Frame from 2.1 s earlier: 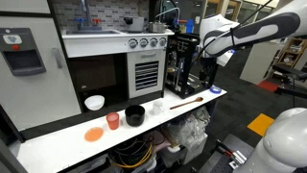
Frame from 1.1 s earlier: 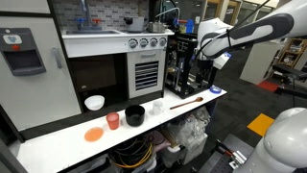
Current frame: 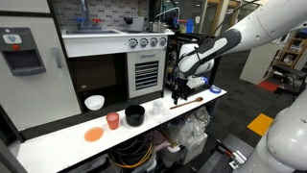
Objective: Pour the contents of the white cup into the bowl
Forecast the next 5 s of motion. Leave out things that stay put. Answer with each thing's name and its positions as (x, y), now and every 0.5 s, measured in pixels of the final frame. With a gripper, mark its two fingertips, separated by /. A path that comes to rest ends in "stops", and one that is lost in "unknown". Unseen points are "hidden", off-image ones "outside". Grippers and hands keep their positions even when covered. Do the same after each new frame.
white cup: (158, 107) (158, 107) (158, 107) (158, 107) (158, 107) (158, 107) (158, 107) (159, 106) (160, 105) (161, 99) (159, 96)
gripper: (185, 100)/(176, 104) (180, 104)/(170, 108) (174, 106)/(164, 110) (170, 107)/(160, 111) (167, 107)/(158, 112) (167, 107)/(158, 112) (165, 109)/(160, 112) (163, 111)/(162, 111) (165, 107)/(164, 108) (168, 101)/(168, 102) (166, 97)/(165, 98)

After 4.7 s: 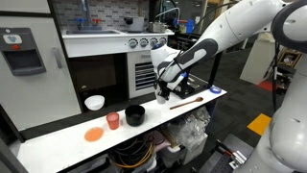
white cup: (160, 97) (158, 95) (157, 95) (157, 95) (156, 95) (155, 96) stops
gripper: (168, 98)/(167, 99) (166, 97)/(165, 98) (164, 96)/(163, 97) (159, 98)/(159, 99) (160, 96)/(160, 98) (160, 96)/(160, 97) (160, 96)/(160, 97) (160, 96)/(160, 97) (160, 96)/(160, 97) (161, 94)/(161, 95) (158, 96)/(158, 97)

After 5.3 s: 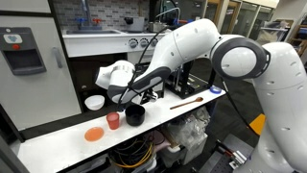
gripper: (155, 97)/(154, 98) (148, 95)/(148, 97) (144, 94)/(144, 95) (144, 93)/(144, 95) (144, 94)/(144, 95) (144, 92)/(145, 94) (144, 91)/(145, 93) (143, 89)/(144, 90) (142, 89)/(143, 90) (141, 90)/(142, 91) (140, 89)/(141, 89)

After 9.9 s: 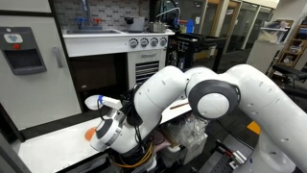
gripper: (136, 86)/(137, 86) (138, 84)/(140, 85) (144, 84)/(145, 85) (144, 83)/(145, 83) (143, 81)/(144, 82) (143, 79)/(144, 81) (144, 77)/(144, 78) (148, 80)/(149, 81) (154, 85)/(154, 87) (163, 89)/(162, 91) (170, 93)/(170, 95)

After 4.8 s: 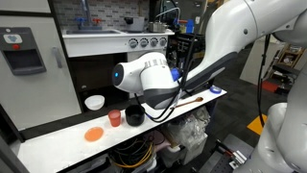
white cup: hidden hidden hidden hidden hidden (161, 98) (165, 99) (167, 100) (167, 101) (164, 104) (163, 105)
gripper: (168, 92)/(168, 93) (171, 96)/(170, 97) (174, 96)/(173, 98) (173, 97)/(172, 98) (165, 102)/(164, 103) (166, 102)/(165, 102) (170, 102)/(169, 102) (175, 105)/(174, 105) (173, 105)/(172, 105) (170, 107)/(168, 108) (168, 111)/(167, 111)

